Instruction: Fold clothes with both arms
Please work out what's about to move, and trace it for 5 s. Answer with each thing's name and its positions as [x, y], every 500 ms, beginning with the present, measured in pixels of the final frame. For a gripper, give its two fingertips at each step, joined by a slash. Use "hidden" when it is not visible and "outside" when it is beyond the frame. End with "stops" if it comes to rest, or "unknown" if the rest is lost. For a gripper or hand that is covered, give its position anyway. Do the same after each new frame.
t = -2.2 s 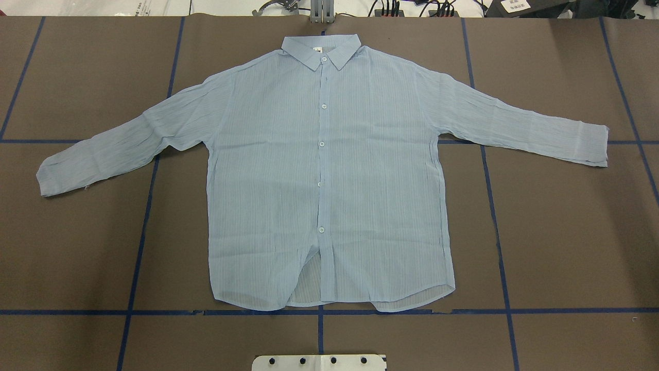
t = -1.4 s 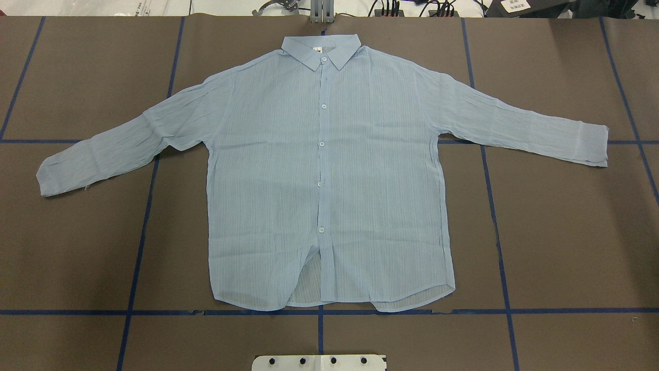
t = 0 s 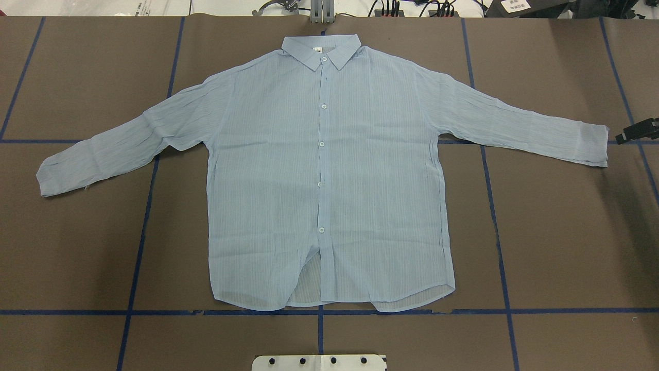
light blue button-up shirt: [326, 168] [326, 168] [326, 168] [326, 168] [326, 168] [325, 168] [320, 169] [312, 170] [307, 172] stops
robot's right gripper: [619, 140]/[650, 135] [599, 153]/[629, 148] [596, 158]/[618, 154] [601, 158]/[609, 156] [603, 157]/[606, 156] [596, 143]/[596, 143] [536, 88]/[536, 88] [436, 54]/[436, 54] [357, 57]/[357, 57] [310, 75]/[310, 75] [272, 104]/[273, 104]

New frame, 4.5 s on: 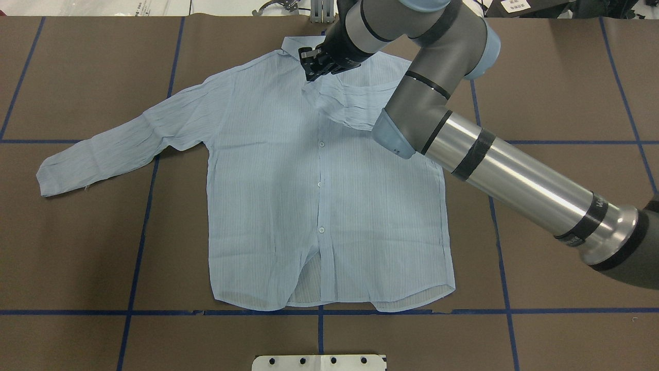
robot's left gripper: outside outside outside outside outside/[17, 143] [9, 164]/[44, 164] [21, 170]/[49, 170] [29, 167]/[52, 167] stops
robot's right gripper: [308, 77]/[308, 77] [269, 105]/[269, 105] [229, 117]/[253, 113] [233, 112]/[274, 109] [302, 100]/[342, 95] [360, 105]/[399, 98] [372, 105]/[412, 99] stops

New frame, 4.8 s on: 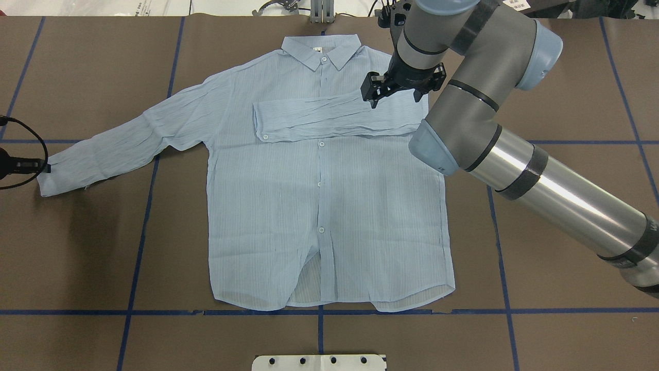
light blue button-up shirt: [305, 173] [305, 173] [305, 173] [305, 173] [306, 173] [310, 173] [317, 174] [324, 176] stops
robot's left gripper: [32, 169]/[50, 169] [36, 170]/[52, 170] [41, 170]/[53, 170] [48, 168]/[57, 168] [55, 168]/[56, 168] [71, 164]/[71, 164] [143, 127]/[144, 126] [236, 95]/[236, 94] [280, 68]/[280, 67] [302, 49]/[302, 49] [325, 25]/[325, 25]
robot's right gripper: [374, 105]/[414, 99] [375, 105]/[414, 99] [376, 105]/[415, 99] [380, 107]/[419, 101] [385, 110]/[424, 104] [396, 107]/[434, 101] [456, 104]/[493, 95] [516, 107]/[552, 97] [526, 106]/[561, 96] [529, 107]/[565, 98] [530, 109]/[567, 100]

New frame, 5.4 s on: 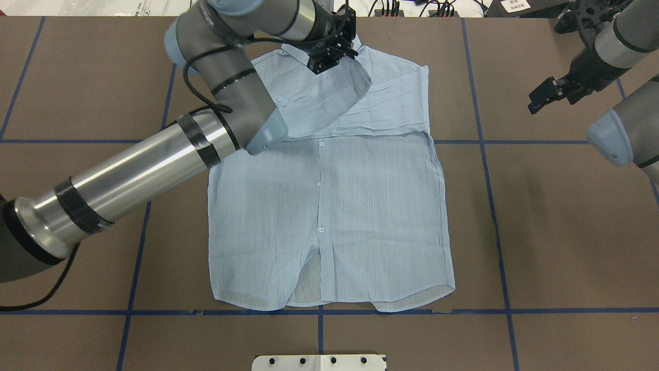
robot's left gripper: [354, 56]/[354, 56] [386, 107]/[387, 107] [387, 113]/[389, 111] [370, 126]/[394, 101] [300, 157]/[332, 133] [231, 177]/[267, 159] [215, 179]/[252, 162] stops
robot's right gripper: [532, 110]/[568, 101] [535, 114]/[571, 106] [536, 115]/[572, 106] [535, 116]/[571, 107] [509, 151]/[546, 145] [462, 219]/[502, 217] [431, 265]/[472, 265] [428, 273]/[464, 272] [433, 278]/[463, 278] [435, 281]/[462, 281] [438, 282]/[461, 282]

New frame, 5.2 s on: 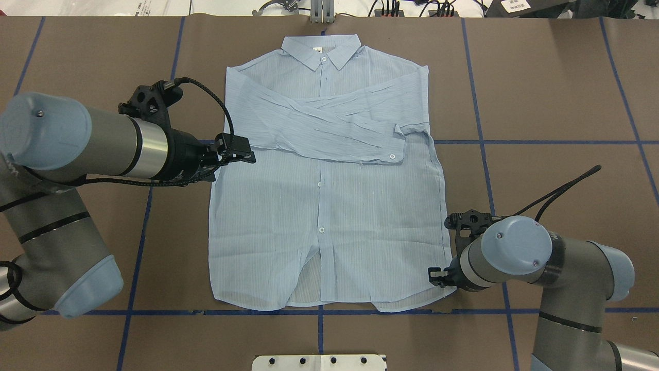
robot's left gripper: [216, 175]/[252, 158] [214, 175]/[251, 158] [200, 198]/[236, 183] [195, 254]/[233, 241] [197, 274]/[232, 262] [202, 282]/[232, 273] [205, 285]/[229, 277] [208, 284]/[227, 278] [212, 288]/[226, 284] [219, 287]/[219, 287] [220, 286]/[221, 286]
robot's right gripper: [441, 283]/[458, 283] [447, 282]/[448, 282] [444, 280]/[444, 280] [442, 276]/[443, 276] [443, 273]/[444, 273] [445, 270]/[445, 270] [445, 268]/[445, 268] [446, 266]/[446, 266] [448, 265]/[448, 265] stops

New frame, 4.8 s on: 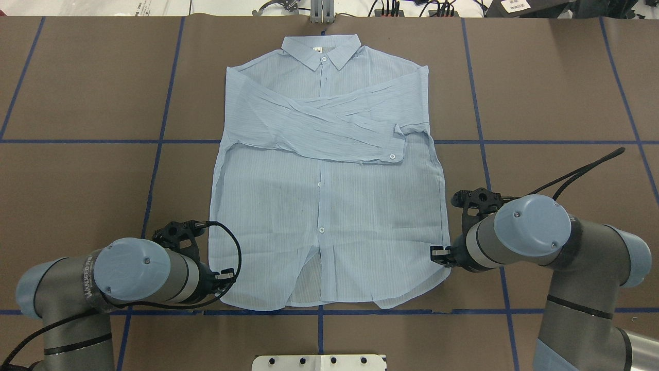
light blue button-up shirt: [329, 178] [329, 177] [328, 176] [328, 174] [328, 170] [329, 166] [329, 161] [328, 157] [327, 151] [326, 140] [326, 127]
robot's left gripper: [219, 287]/[220, 287] [221, 280]/[221, 280] [219, 268]/[220, 268] [218, 262]/[218, 262] [216, 250]/[216, 250] [213, 245]/[214, 244] [208, 239]/[208, 239] [200, 233]/[201, 233] [199, 226]/[199, 226] [199, 192]/[200, 192] [202, 147]/[202, 147]
robot's right gripper: [447, 262]/[447, 262] [449, 255]/[449, 255] [453, 243]/[453, 243] [457, 234]/[457, 234] [463, 224]/[464, 224] [470, 214]/[471, 214] [475, 209]/[475, 209] [474, 208]/[475, 208] [467, 199]/[467, 199] [459, 172]/[459, 172] [458, 131]/[459, 131]

